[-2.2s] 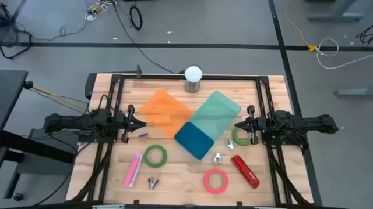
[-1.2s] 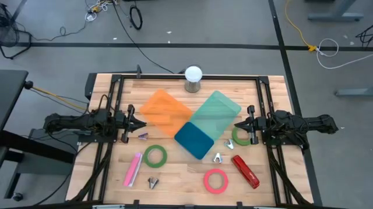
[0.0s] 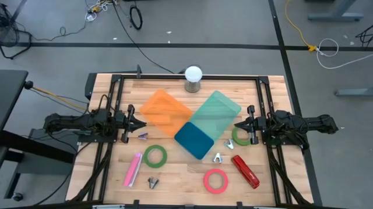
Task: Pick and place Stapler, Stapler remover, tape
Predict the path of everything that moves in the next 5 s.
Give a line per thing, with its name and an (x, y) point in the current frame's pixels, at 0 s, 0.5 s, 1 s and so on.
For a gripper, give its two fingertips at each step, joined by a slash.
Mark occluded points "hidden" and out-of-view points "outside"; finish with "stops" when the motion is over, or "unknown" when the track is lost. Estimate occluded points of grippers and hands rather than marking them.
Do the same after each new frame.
robot's right gripper: (235, 126)/(235, 125) (235, 126)/(235, 125) (235, 125)/(235, 125) (239, 121)/(239, 121) (252, 104)/(252, 104) (256, 99)/(256, 99) (255, 97)/(255, 97) (248, 102)/(248, 102) (242, 115)/(242, 115) (239, 123)/(239, 122) (239, 135)/(239, 134)

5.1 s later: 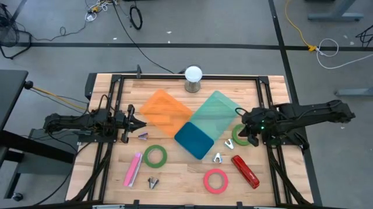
green tape roll: (243, 135) (243, 135) (243, 135) (243, 135) (243, 135) (243, 135) (243, 135) (243, 133) (242, 131) (245, 132) (252, 131)
robot's right gripper: (239, 136)/(239, 136) (242, 139)/(242, 139) (242, 139)/(242, 138) (241, 144)/(242, 136) (240, 144)/(242, 135) (238, 146)/(240, 136) (238, 144)/(240, 137) (239, 143)/(240, 139) (239, 142)/(240, 139) (243, 142)/(243, 139) (249, 140)/(250, 136)

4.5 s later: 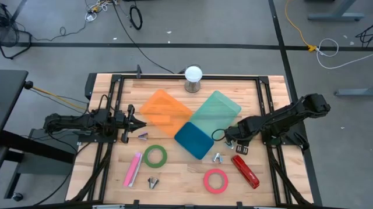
green tape roll: (245, 132) (252, 131) (241, 121) (226, 113) (219, 107) stops
robot's right gripper: (243, 142)/(243, 139) (249, 140)/(250, 136) (239, 133)/(240, 130) (220, 125)/(221, 122) (213, 116)/(214, 113) stops

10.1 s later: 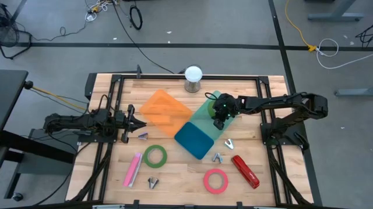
robot's right gripper: (212, 118)/(213, 116) (212, 118)/(213, 116) (214, 119)/(216, 115) (213, 125)/(215, 119) (214, 121)/(216, 114) (227, 131)/(228, 124) (238, 139)/(240, 133) (238, 140)/(241, 134) (235, 142)/(237, 137) (232, 142)/(235, 137) (231, 143)/(233, 137)

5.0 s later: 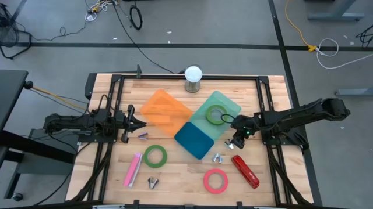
silver staple remover: (229, 144) (229, 144) (230, 143) (231, 143) (231, 145) (225, 143) (217, 135) (207, 137) (202, 124) (198, 120) (194, 131)
robot's right gripper: (231, 143)/(233, 137) (230, 142)/(232, 138) (231, 140)/(231, 138) (231, 139)/(231, 139) (230, 142)/(230, 142) (224, 139)/(224, 139) (216, 131)/(216, 131) (206, 132)/(206, 132) (202, 119)/(202, 119) (198, 113)/(198, 113) (193, 126)/(193, 126)

